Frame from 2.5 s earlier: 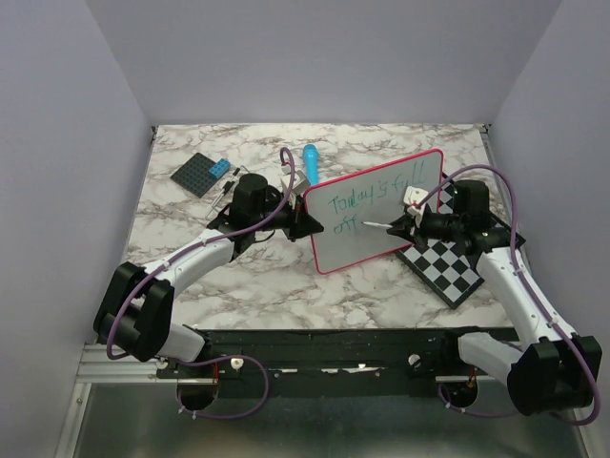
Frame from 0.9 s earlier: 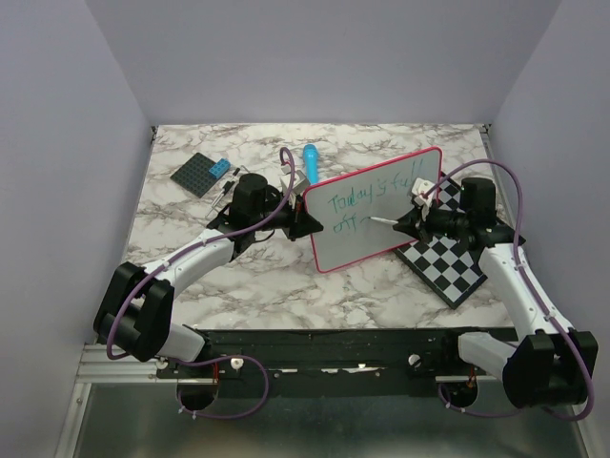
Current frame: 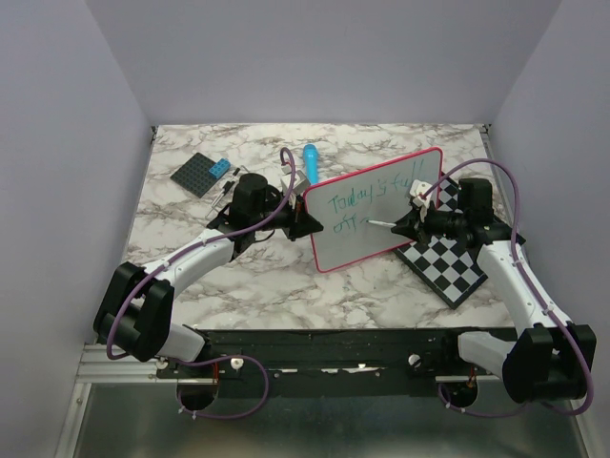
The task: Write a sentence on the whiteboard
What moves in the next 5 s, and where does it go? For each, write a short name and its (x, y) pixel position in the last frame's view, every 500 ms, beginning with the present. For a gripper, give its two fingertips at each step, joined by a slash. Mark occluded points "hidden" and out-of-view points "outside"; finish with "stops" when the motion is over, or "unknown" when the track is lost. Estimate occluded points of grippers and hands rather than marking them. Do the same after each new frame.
white marker pen: (390, 224) (390, 224) (388, 224) (393, 219) (397, 214) (398, 212) (395, 213) (394, 215) (396, 222) stops
robot's right gripper: (393, 227)/(394, 225) (393, 227)/(394, 225) (391, 226)/(392, 224) (391, 224)/(392, 222) (404, 214)/(405, 212) (402, 214)/(403, 212) (398, 215)/(399, 213) (398, 217)/(399, 215) (400, 225)/(401, 224) (399, 235)/(400, 233) (398, 228)/(399, 226)

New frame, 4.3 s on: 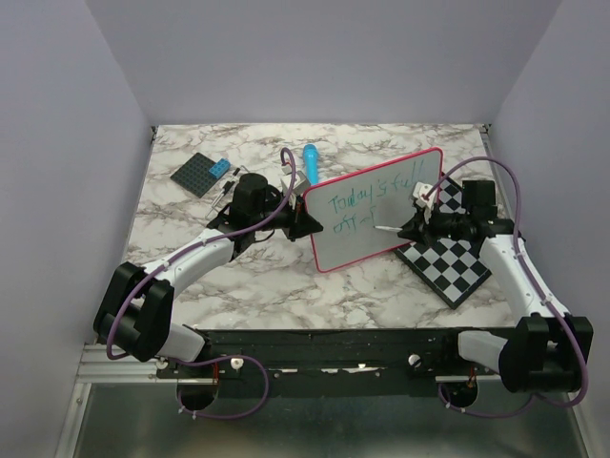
white marker pen: (396, 230) (394, 226) (392, 222) (389, 217) (395, 216) (401, 216) (417, 215) (428, 216) (420, 219) stops
robot's right gripper: (400, 232)/(401, 230) (398, 236)/(398, 234) (398, 223)/(398, 221) (393, 220)/(393, 218) (397, 218)/(398, 216) (401, 223)/(401, 221) (440, 207)/(442, 205) (431, 219)/(432, 218) (425, 222)/(426, 221) stops

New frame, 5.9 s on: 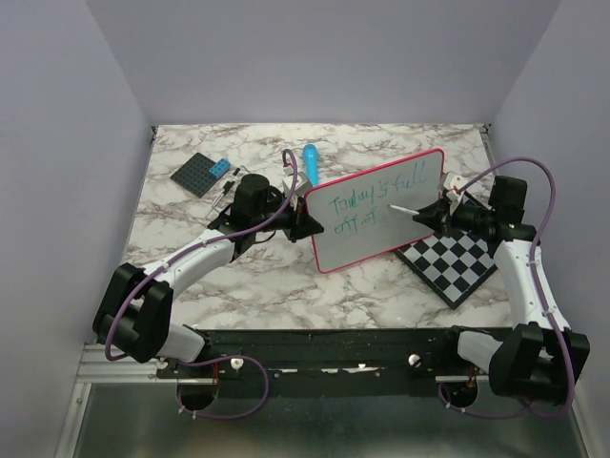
robot's right gripper: (415, 215)/(416, 213) (415, 212)/(416, 210) (416, 221)/(416, 219) (416, 224)/(417, 222) (417, 217)/(418, 215) (420, 215)/(421, 213) (420, 220)/(421, 218) (420, 222)/(421, 220) (423, 215)/(424, 213) (423, 214)/(424, 212) (430, 212)/(431, 210)

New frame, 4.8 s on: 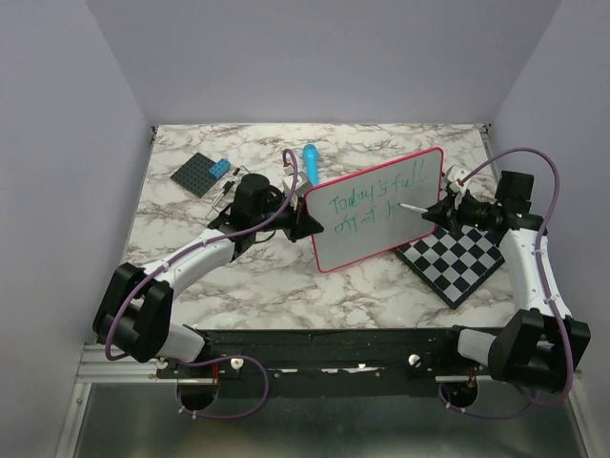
white marker pen: (421, 210) (424, 212) (424, 215) (420, 216) (419, 210) (423, 207) (430, 207) stops
robot's right gripper: (425, 213)/(426, 211) (430, 212)/(431, 211) (427, 218)/(428, 216) (422, 218)/(423, 216) (422, 213)/(423, 211) (423, 210)/(424, 208) (431, 212)/(432, 210) (441, 215)/(442, 213) (438, 216)/(439, 214) (435, 211)/(436, 209) (434, 211)/(435, 209)

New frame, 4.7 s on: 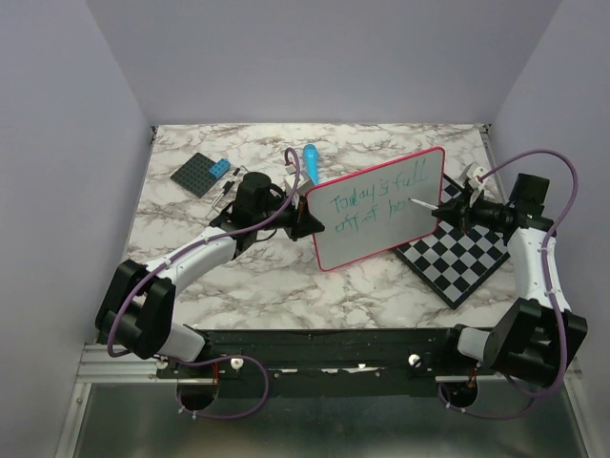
robot's right gripper: (434, 210)/(436, 209) (433, 215)/(434, 213) (432, 226)/(433, 224) (436, 212)/(437, 210) (433, 209)/(434, 207) (437, 208)/(438, 206) (437, 214)/(438, 212) (432, 217)/(433, 215) (443, 208)/(445, 207) stops

